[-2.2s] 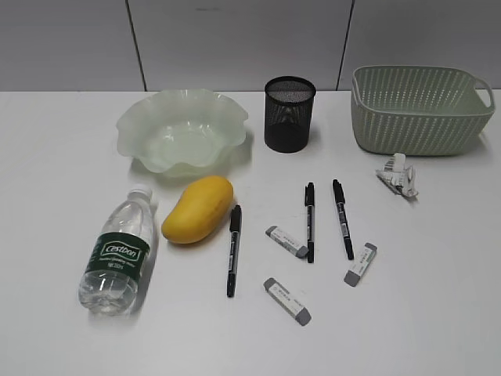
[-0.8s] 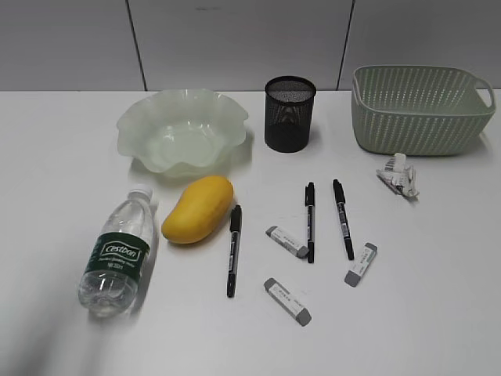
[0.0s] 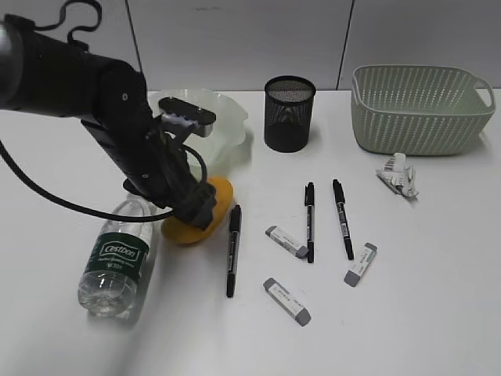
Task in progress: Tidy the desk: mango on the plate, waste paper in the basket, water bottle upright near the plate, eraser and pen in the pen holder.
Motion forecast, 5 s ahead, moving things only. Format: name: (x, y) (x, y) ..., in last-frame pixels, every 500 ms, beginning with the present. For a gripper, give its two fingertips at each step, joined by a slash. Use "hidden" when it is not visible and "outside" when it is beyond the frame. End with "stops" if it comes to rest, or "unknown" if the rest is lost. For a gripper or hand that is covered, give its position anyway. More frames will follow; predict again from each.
yellow mango: (198, 209) (204, 176) (196, 120) (178, 120) (174, 144) stops
crumpled waste paper: (398, 176) (398, 176) (398, 176) (398, 176) (398, 176) (398, 176) (398, 176) (397, 177) (399, 165) (419, 113) hidden
robot's left gripper: (166, 202)/(202, 222) (173, 204)/(205, 219) (154, 62)/(191, 70) (164, 93)/(201, 104) (115, 51)/(154, 62) outside outside stops
robot's right gripper: outside outside outside outside outside outside outside (425, 169)/(457, 169) (399, 174)/(400, 174) (432, 103)/(433, 103) (457, 45)/outside

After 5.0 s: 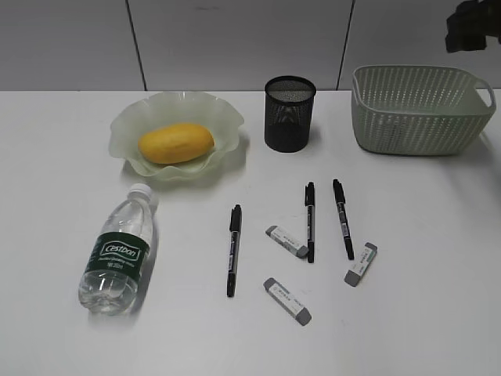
water bottle with green label: (118, 252) (118, 252) (118, 252) (118, 252) (109, 217) (111, 157) (119, 186) stops
black marker pen: (343, 219) (343, 219) (343, 219) (343, 219) (343, 219) (343, 219) (343, 219) (343, 219) (343, 219) (343, 219) (346, 198)
grey and white eraser: (361, 265) (361, 265) (361, 265) (361, 265) (361, 265) (361, 265) (361, 265) (361, 265) (361, 265) (361, 265) (390, 275)
robot's left gripper: outside outside (55, 168)/(106, 174) (109, 219)/(152, 220) (98, 155)/(129, 159) (104, 146)/(133, 155) (93, 137)/(138, 150) outside outside stops
robot's right gripper: (466, 44)/outside outside outside outside outside outside outside outside (499, 189)/outside (339, 191)/(366, 188) (340, 206)/(348, 205)

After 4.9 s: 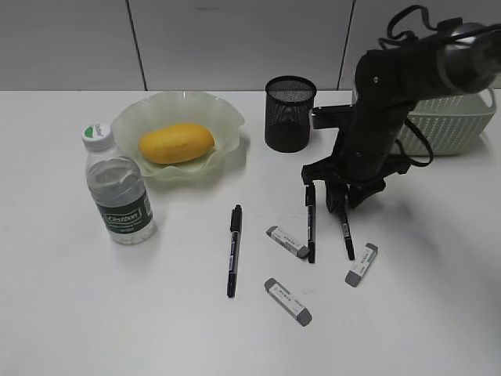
black marker pen: (343, 219) (337, 131) (289, 50) (295, 100) (293, 106) stops
black marker pen: (233, 251) (233, 251) (233, 251) (233, 251) (233, 251) (233, 251) (233, 251) (233, 251) (233, 251) (229, 244) (247, 182)
grey and white eraser: (361, 265) (448, 297) stops
robot's left gripper: outside outside outside outside outside outside (58, 28)/(95, 40) (225, 176)/(258, 195) (216, 200)/(245, 210) (228, 210)/(241, 214) (263, 115)/(271, 116)
robot's right gripper: (333, 210)/(351, 207) (328, 6)/(336, 5) (284, 47)/(291, 46) (323, 11)/(359, 4) outside outside stops

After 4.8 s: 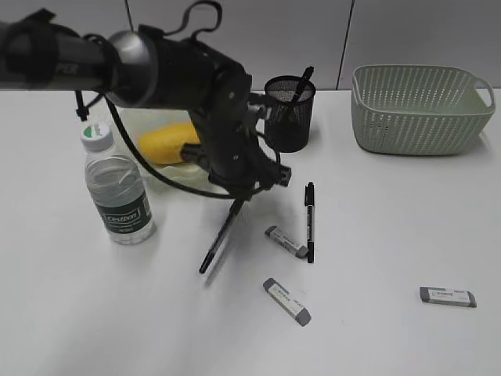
black marker pen: (223, 232) (282, 107) (304, 48) (290, 88) (297, 109) stops
black marker pen: (310, 222) (310, 222) (310, 222) (310, 222) (310, 222) (310, 222) (310, 222) (312, 213) (319, 168) (327, 123) (322, 96)
robot's left gripper: (240, 186)/(248, 188) (309, 3)/(318, 5) outside (295, 16)/(313, 24) outside outside outside stops
robot's right gripper: outside outside outside outside outside outside outside (420, 145)/(451, 138) (310, 192)/(339, 190) (316, 198)/(324, 197) outside

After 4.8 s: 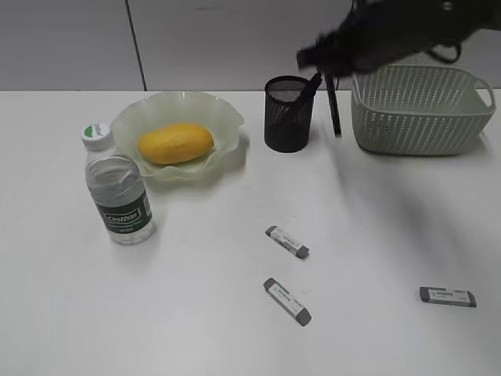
black marker pen: (332, 96) (307, 95) (283, 94) (283, 99) stops
grey and white eraser: (287, 302) (287, 302) (287, 302) (287, 302) (287, 302) (287, 302) (287, 302) (287, 302) (274, 245) (256, 166) (238, 87)
robot's left gripper: outside outside outside outside outside (103, 69)/(133, 83) (258, 233)/(268, 267) (298, 266)/(291, 299) (295, 291)/(289, 317) (328, 262)/(330, 275) (237, 32)/(248, 35)
robot's right gripper: (321, 40)/(330, 38) (296, 22)/(304, 21) (287, 48)/(317, 43) (495, 191)/outside outside stops

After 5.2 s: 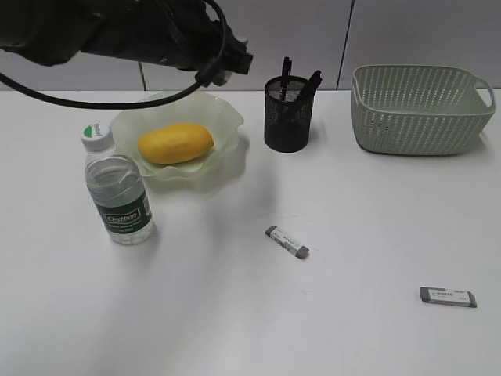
black marker pen: (283, 99) (283, 99) (283, 99) (283, 99) (283, 99) (288, 103) (292, 105) stops
grey and white eraser: (233, 62) (250, 42) (280, 40) (296, 48) (292, 78) (290, 115) (290, 132) stops
robot's left gripper: (236, 54)/(245, 59) (249, 10)/(257, 12) (287, 51)/(292, 57) (303, 30)/(310, 36) (289, 36)/(298, 43) (293, 28)/(306, 34) (205, 97)/(211, 102) (60, 49)/(69, 53) outside stops

